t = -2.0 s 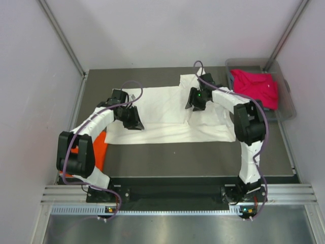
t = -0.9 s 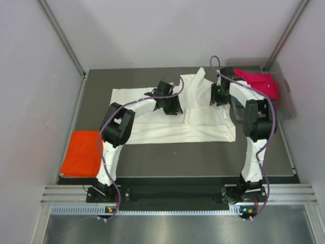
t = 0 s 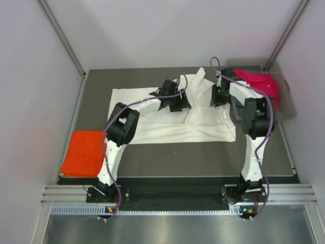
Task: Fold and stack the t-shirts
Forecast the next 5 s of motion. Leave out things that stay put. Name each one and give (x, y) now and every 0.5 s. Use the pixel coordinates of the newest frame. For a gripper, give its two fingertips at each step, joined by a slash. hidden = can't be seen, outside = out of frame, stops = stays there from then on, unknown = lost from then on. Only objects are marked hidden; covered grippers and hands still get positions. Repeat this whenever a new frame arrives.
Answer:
robot's left gripper: (182, 110)/(191, 108) (187, 109)/(193, 108) (187, 111)/(187, 111) (187, 111)/(187, 111) (186, 111)/(186, 111) (184, 110)/(184, 110) (183, 111)/(183, 111) (161, 107)/(168, 107) (119, 102)/(126, 99) (110, 98)/(116, 93) (112, 93)/(117, 89)
robot's right gripper: (211, 106)/(215, 106) (211, 105)/(214, 106) (212, 105)/(212, 105) (211, 104)/(212, 104) (211, 104)/(211, 104) (209, 101)/(209, 101) (210, 100)/(210, 100) (212, 101)/(221, 103) (203, 98)/(215, 102) (206, 72)/(214, 76) (210, 77)/(217, 80)

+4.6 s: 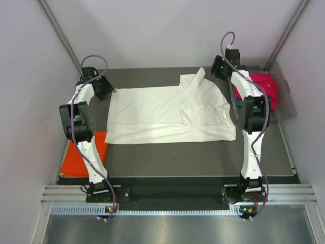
robot's left gripper: (110, 97)/(116, 91) (111, 93)/(117, 89) (113, 91)/(116, 88) (115, 91)/(115, 91) (114, 91)/(114, 91) (110, 88)/(110, 88) (110, 95)/(116, 90) (111, 94)/(117, 89) (112, 94)/(118, 88) (111, 92)/(118, 87) (113, 91)/(119, 86)
robot's right gripper: (208, 73)/(215, 77) (210, 77)/(217, 80) (207, 82)/(214, 84) (209, 84)/(211, 85) (212, 83)/(212, 83) (214, 78)/(215, 78) (216, 84)/(225, 86) (210, 73)/(222, 75) (207, 78)/(217, 80) (207, 79)/(214, 82) (206, 80)/(213, 81)

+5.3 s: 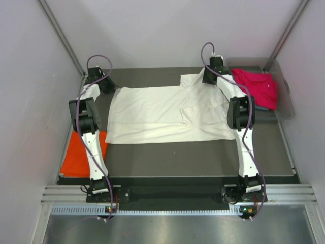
white t-shirt: (171, 112) (171, 112) (171, 112) (172, 111) (172, 112) (172, 112) (172, 112) (172, 112) (171, 114) (173, 119) (173, 122)
robot's left gripper: (116, 89)/(118, 88) (117, 89)/(117, 89) (115, 92)/(115, 92) (111, 87)/(111, 87) (112, 94)/(120, 88) (115, 90)/(123, 87) (117, 89)/(117, 89) (116, 92)/(116, 92) (112, 91)/(112, 91) (111, 104)/(111, 104) (110, 112)/(110, 112)
robot's right gripper: (204, 82)/(211, 83) (208, 81)/(208, 81) (212, 80)/(212, 80) (213, 80)/(213, 80) (212, 85)/(212, 85) (213, 85)/(213, 85) (213, 85)/(213, 85) (214, 84)/(214, 84) (218, 83)/(218, 83) (220, 95)/(220, 95) (221, 103)/(221, 103)

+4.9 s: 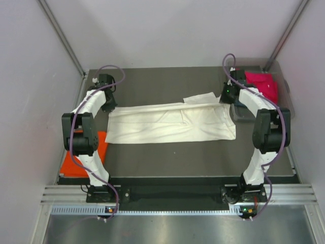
robot's left gripper: (110, 111)/(110, 111) (106, 117)/(110, 115) (109, 115)/(118, 111) (129, 114)/(135, 111) (130, 115)/(135, 112) (121, 120)/(128, 115) (107, 122)/(113, 114) (108, 127)/(112, 120) (112, 126)/(112, 125) (110, 108)/(110, 108) (116, 100)/(116, 100)
robot's right gripper: (221, 102)/(221, 102) (218, 107)/(227, 109) (203, 84)/(216, 85) (202, 91)/(214, 91) (210, 93)/(216, 93) (210, 93)/(213, 93) (209, 93)/(210, 94) (208, 94)/(209, 94) (208, 94)/(208, 94) (207, 85)/(207, 85) (206, 65)/(206, 65)

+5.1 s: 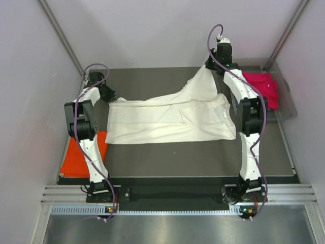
white t-shirt: (174, 115) (173, 114) (172, 113) (171, 114) (172, 118) (172, 120) stops
robot's left gripper: (117, 98)/(117, 98) (117, 92)/(117, 92) (115, 93)/(115, 93) (113, 93)/(113, 93) (113, 106)/(113, 106) (112, 114)/(112, 114) (111, 118)/(111, 118) (111, 122)/(111, 122) (99, 114)/(104, 111) (120, 115)/(122, 112) (122, 114)/(123, 113)
robot's right gripper: (207, 63)/(207, 63) (205, 60)/(205, 60) (205, 65)/(205, 65) (208, 72)/(208, 72) (213, 95)/(213, 95) (221, 102)/(221, 102) (224, 107)/(224, 107) (223, 114)/(223, 114) (216, 117)/(225, 118) (215, 97)/(220, 98) (217, 97)/(225, 98)

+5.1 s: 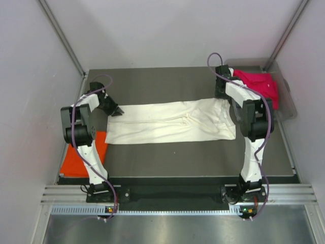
robot's left gripper: (122, 114)/(123, 112) (121, 113)/(122, 112) (116, 115)/(118, 113) (122, 122)/(125, 120) (123, 122)/(125, 120) (123, 122)/(125, 120) (123, 124)/(125, 123) (124, 121)/(130, 117) (130, 124)/(136, 120) (128, 125)/(134, 121) (128, 125)/(133, 122)
robot's right gripper: (219, 98)/(223, 99) (226, 102)/(228, 102) (212, 98)/(225, 98) (194, 110)/(202, 110) (195, 109)/(198, 109) (192, 113)/(192, 113) (180, 135)/(190, 136) (201, 118)/(214, 123) (211, 126)/(225, 135) (215, 134)/(226, 144) (215, 127)/(221, 133)

